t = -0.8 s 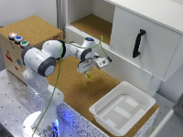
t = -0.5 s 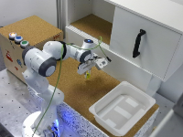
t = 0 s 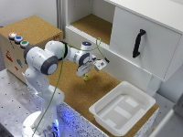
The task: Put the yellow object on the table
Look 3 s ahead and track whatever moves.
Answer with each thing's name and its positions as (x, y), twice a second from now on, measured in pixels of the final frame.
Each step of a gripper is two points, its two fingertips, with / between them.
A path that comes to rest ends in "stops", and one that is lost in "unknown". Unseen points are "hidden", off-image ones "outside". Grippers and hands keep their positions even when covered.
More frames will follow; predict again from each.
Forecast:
gripper: (88, 73)/(86, 75) (90, 73)/(87, 75) (90, 65)/(84, 70) (90, 65)/(81, 68) (96, 71)/(85, 70) (97, 72)/(86, 70) (97, 72)/(86, 70)

